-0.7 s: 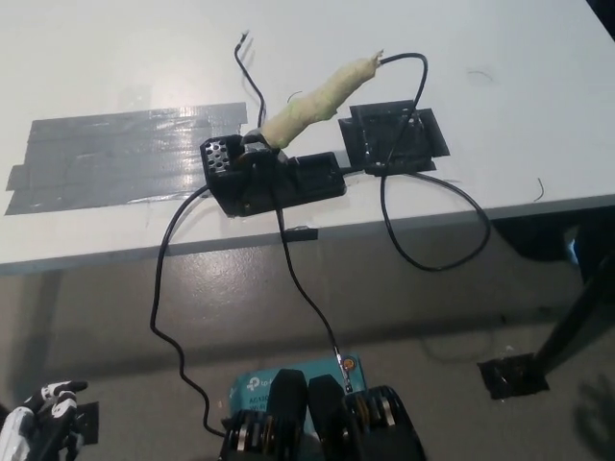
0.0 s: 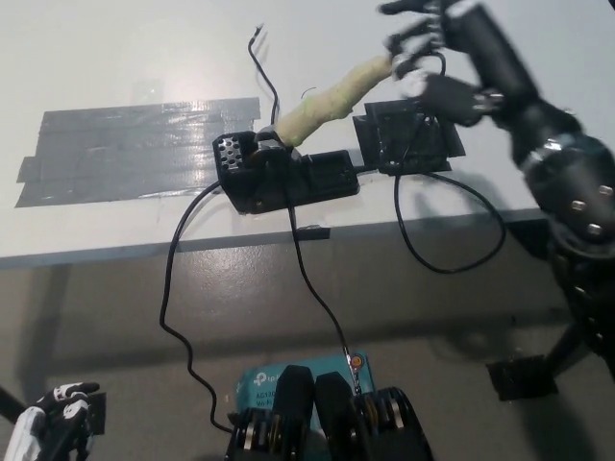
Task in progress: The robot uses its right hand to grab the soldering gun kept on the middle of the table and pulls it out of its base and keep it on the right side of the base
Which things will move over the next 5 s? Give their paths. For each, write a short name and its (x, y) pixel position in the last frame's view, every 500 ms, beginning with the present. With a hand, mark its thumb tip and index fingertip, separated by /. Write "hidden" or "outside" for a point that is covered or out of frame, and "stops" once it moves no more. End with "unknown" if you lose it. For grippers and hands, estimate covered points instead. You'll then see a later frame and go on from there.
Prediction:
soldering iron with yellow taped handle: (326, 104) (320, 105) (319, 106) (319, 106) (319, 106) (325, 108) (332, 104) (343, 60) (341, 1) (459, 40) (473, 110)
left robot hand: (85, 403)/(100, 386) (90, 403)/(105, 387) (100, 403)/(116, 388) (112, 406)/(128, 392) (129, 414)/(145, 396) (148, 421)/(156, 398) (164, 428)/(165, 400) (154, 439)/(164, 402) (150, 447)/(166, 405) (153, 445)/(166, 404) (164, 446)/(177, 406)
right robot hand: (400, 85)/(379, 10) (334, 128)/(307, 54) (319, 166)/(264, 103) (329, 146)/(274, 104) (334, 128)/(285, 90) (335, 123)/(297, 95) (338, 115)/(310, 99) (352, 79)/(322, 63) outside (471, 58)/(447, 34) (482, 127)/(459, 103)

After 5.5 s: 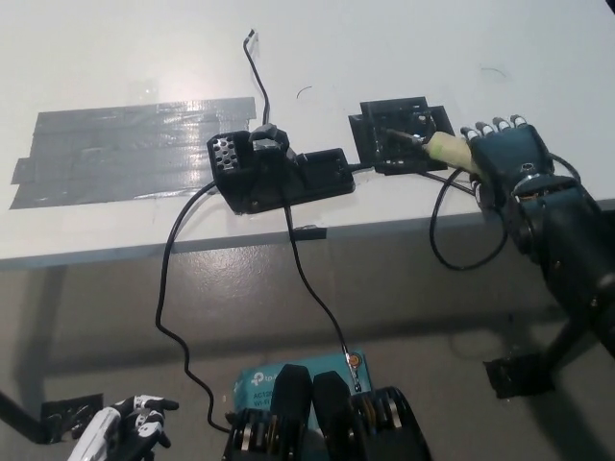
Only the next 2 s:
left robot hand: (169, 445)/(179, 406) (163, 449)/(173, 410) (158, 456)/(172, 417) (157, 457)/(170, 415) (143, 444)/(154, 402)
right robot hand: (478, 192)/(461, 131) (488, 195)/(476, 117) (501, 126)/(498, 21) (582, 331)/(585, 245) (559, 407)/(587, 352)

